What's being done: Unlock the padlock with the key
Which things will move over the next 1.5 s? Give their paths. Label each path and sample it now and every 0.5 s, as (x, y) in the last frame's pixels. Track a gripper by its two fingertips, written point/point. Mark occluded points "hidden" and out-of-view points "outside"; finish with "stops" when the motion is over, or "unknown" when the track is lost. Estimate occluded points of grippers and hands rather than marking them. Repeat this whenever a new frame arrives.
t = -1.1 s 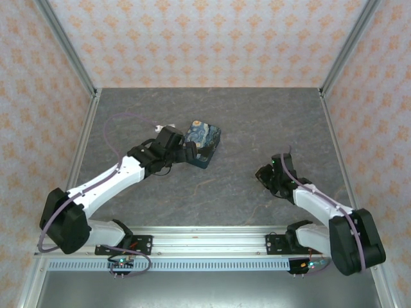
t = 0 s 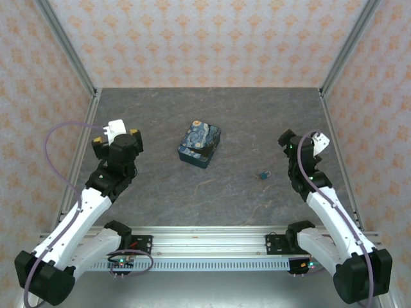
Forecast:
robot's left gripper: (102, 138)/(130, 132) (110, 151)/(134, 146) (119, 146)/(142, 142) (122, 145)/(145, 142)
robot's right gripper: (291, 134)/(309, 150) (294, 137)/(314, 151) (284, 144)/(305, 151) (278, 139)/(300, 145)

